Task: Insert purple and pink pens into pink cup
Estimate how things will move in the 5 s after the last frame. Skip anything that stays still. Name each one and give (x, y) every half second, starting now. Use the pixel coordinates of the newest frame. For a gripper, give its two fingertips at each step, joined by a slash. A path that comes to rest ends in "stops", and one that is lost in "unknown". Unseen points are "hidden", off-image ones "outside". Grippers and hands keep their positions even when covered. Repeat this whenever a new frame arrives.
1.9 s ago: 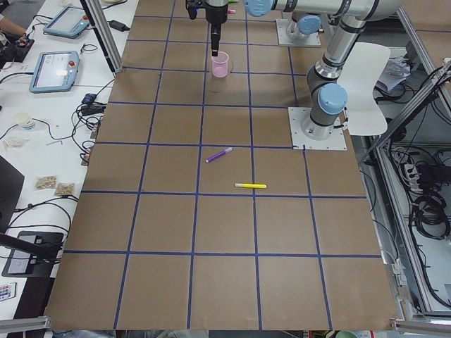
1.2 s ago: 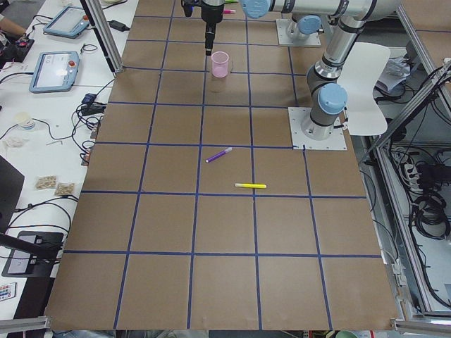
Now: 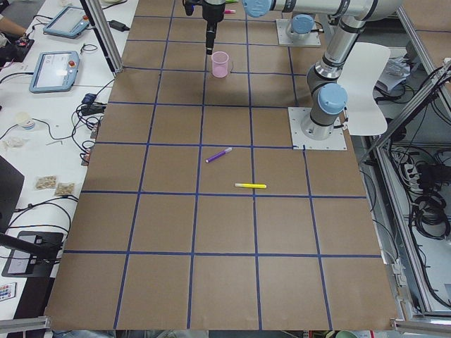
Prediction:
pink pen: (225, 12) (225, 12) (225, 12) (225, 12) (225, 12) hidden hidden hidden hidden (190, 8) (195, 19)
robot's left gripper: (209, 55)/(212, 41) (210, 55)/(212, 42) (211, 56)/(213, 42) (211, 56)/(213, 42) (211, 56)/(213, 42) (212, 59)/(214, 45) (215, 81)/(214, 67) (220, 126)/(212, 110) (215, 154)/(204, 139) (214, 163)/(202, 149) (214, 166)/(204, 153)
robot's right gripper: outside outside outside (218, 8)/(217, 1) (219, 14)/(219, 8) (220, 15)/(220, 11) (221, 14)/(221, 12) (219, 5)/(218, 4) outside (185, 8)/(184, 7) (192, 27)/(192, 26)

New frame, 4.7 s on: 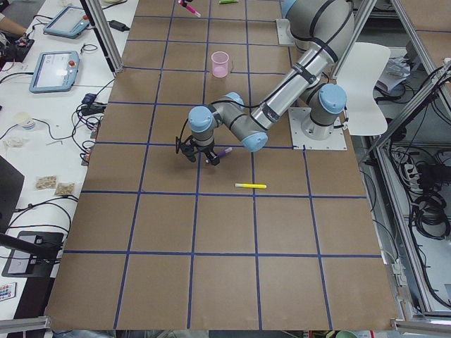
purple pen: (218, 155) (218, 155) (218, 154) (217, 151) (216, 149) (214, 142) (210, 125) (207, 99) (204, 66) (208, 45) (211, 40)
pink pen: (190, 8) (198, 25) (204, 39) (207, 44) (210, 50) (211, 54) hidden hidden (219, 62) stops
robot's left gripper: (214, 165)/(202, 152) (215, 166)/(204, 154) (214, 165)/(207, 157) (212, 162)/(209, 158) (209, 158)/(207, 155) (207, 153)/(205, 150) (202, 137)/(200, 134) (197, 105)/(195, 102) (194, 63)/(193, 60) (201, 38)/(201, 35) (206, 34)/(206, 31)
robot's right gripper: (186, 16)/(186, 14) (196, 32)/(195, 31) (201, 39)/(201, 38) (205, 45)/(204, 43) (207, 50)/(207, 49) (208, 55)/(207, 53) (206, 50)/(204, 41) (199, 19)/(200, 10) outside outside outside

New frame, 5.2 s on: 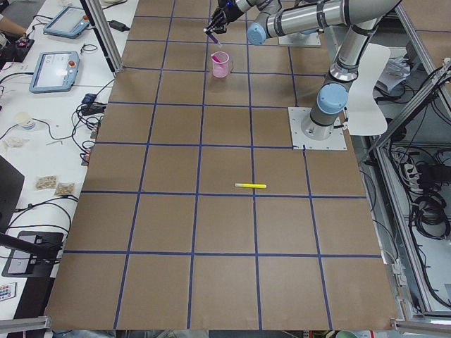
purple pen: (213, 38) (211, 44) (210, 48) (210, 51) (212, 55) (215, 59) (218, 62) stops
robot's left gripper: (207, 35)/(206, 32) (206, 39)/(205, 36) (203, 45)/(203, 42) (204, 47)/(203, 44) (206, 51)/(206, 49) (207, 56)/(205, 50) (208, 57)/(205, 44) (200, 53)/(197, 41) (199, 54)/(197, 40) (208, 57)/(207, 43) (210, 57)/(211, 44)

